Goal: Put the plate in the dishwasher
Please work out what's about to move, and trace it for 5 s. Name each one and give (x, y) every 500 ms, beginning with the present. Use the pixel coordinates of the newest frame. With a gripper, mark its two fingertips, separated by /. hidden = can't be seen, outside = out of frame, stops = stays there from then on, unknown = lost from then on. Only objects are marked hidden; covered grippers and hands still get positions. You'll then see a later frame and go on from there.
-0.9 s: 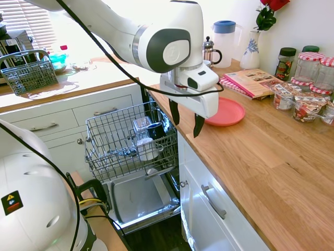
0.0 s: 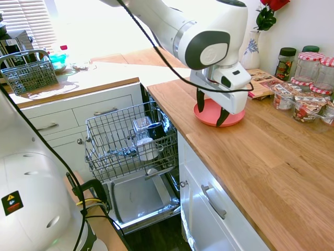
red plate: (219, 112) (219, 112) (219, 112) (219, 112) (216, 110) (214, 108) (206, 100) (163, 58) (132, 94) (107, 124) (104, 130)
robot gripper: (200, 112)/(217, 127) (208, 112)/(223, 127) (215, 111)/(228, 126) (222, 111)/(233, 126) (224, 115)/(230, 124) (226, 117)/(228, 121) (219, 106)/(220, 110) (178, 52)/(177, 50) (140, 82)/(138, 82) (108, 108)/(106, 110) (101, 115)/(99, 117)

